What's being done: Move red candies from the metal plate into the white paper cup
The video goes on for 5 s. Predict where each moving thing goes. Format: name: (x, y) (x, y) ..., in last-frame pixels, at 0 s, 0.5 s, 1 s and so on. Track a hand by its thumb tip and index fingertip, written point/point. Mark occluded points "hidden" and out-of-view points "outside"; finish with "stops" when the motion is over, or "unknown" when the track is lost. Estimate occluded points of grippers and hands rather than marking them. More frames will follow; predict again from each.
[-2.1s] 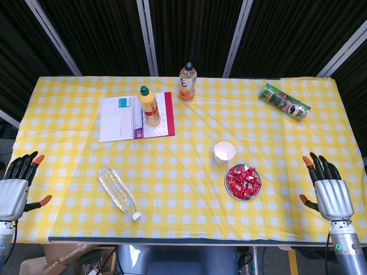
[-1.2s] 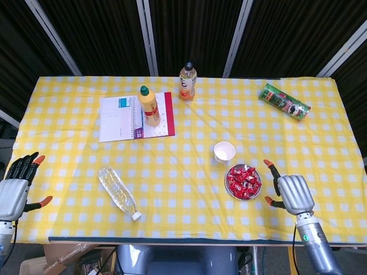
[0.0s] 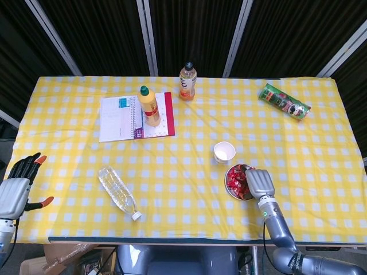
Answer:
red wrapped candy: (235, 174) (239, 182) (235, 176) (232, 158) (227, 150) (225, 154) (222, 156) stops
red wrapped candy: (241, 176) (244, 181) (239, 173) (236, 155) (230, 147) (228, 148) (227, 149) (226, 153) (224, 152) stops
right robot hand: (241, 192)/(240, 168) (245, 188)/(247, 175) (241, 180)/(240, 170) (238, 162)/(237, 151) (232, 154)/(231, 144) (230, 156)/(230, 145) (229, 157)/(227, 144) (226, 155)/(224, 143) (222, 152)/(218, 138) (221, 152)/(217, 133) (231, 167)/(227, 145)

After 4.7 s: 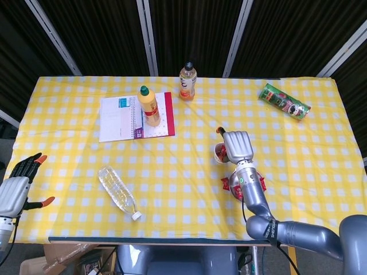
red wrapped candy: hidden hidden (254, 183) (254, 183) (251, 181) (249, 182) (248, 184) (249, 177) (240, 165) (230, 155) (225, 151)
red wrapped candy: (239, 191) (239, 191) (239, 191) (239, 191) (239, 191) (240, 187) (242, 182) stops
right robot hand: (221, 152)/(217, 132) (237, 176)/(234, 153) (250, 196)/(249, 171) (251, 196)/(251, 169) (251, 195)/(250, 170) (250, 193)/(250, 178) (249, 190)/(251, 181) (252, 183)/(251, 172) (242, 168)/(241, 158) (232, 158)/(231, 149) (226, 152)/(225, 142)

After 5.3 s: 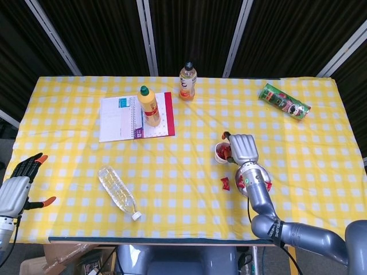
red wrapped candy: hidden hidden hidden (254, 191) (254, 191) (255, 189) (257, 183) (254, 179) (251, 176) (243, 167) (230, 155)
red wrapped candy: hidden (247, 174) (247, 174) (247, 174) (247, 174) (247, 174) (247, 174) (248, 186) stops
right robot hand: (225, 151)/(223, 138) (227, 157)/(225, 141) (236, 170)/(235, 152) (249, 186)/(250, 168) (254, 192)/(255, 174) (256, 193)/(258, 175) (256, 190)/(259, 175) (256, 185)/(256, 176) (252, 181)/(252, 173) (244, 170)/(244, 162) (231, 158)/(231, 151)

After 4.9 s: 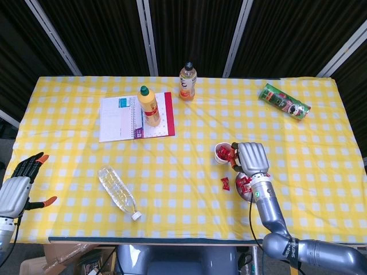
red wrapped candy: (231, 156) (224, 151) stops
red wrapped candy: (247, 187) (247, 187) (247, 187) (247, 187) (247, 187) (247, 187) (245, 186) (242, 172) (233, 154) (228, 156) (227, 155)
right robot hand: (232, 160)/(232, 152) (225, 152)/(225, 146) (230, 160)/(228, 143) (244, 186)/(242, 164) (249, 191)/(248, 176) (249, 192)/(251, 177) (247, 190)/(248, 182) (244, 175)/(244, 167) (235, 157)/(235, 148) (231, 160)/(229, 143) (234, 176)/(232, 158)

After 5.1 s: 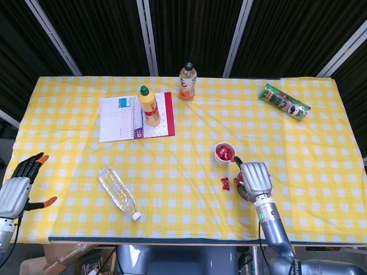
red wrapped candy: (225, 184) (225, 184) (225, 184) (226, 185) (227, 186) (227, 180) (233, 154) (232, 146) (232, 150) (229, 150) (227, 149)
right robot hand: (235, 179)/(232, 161) (233, 191)/(230, 177) (229, 192)/(227, 180) (228, 191)/(227, 181) (228, 191)/(228, 182) (229, 183)/(228, 177) (234, 158)/(234, 151) (234, 150)/(234, 143) (234, 154)/(234, 146) (232, 155)/(231, 146) (232, 153)/(229, 143)

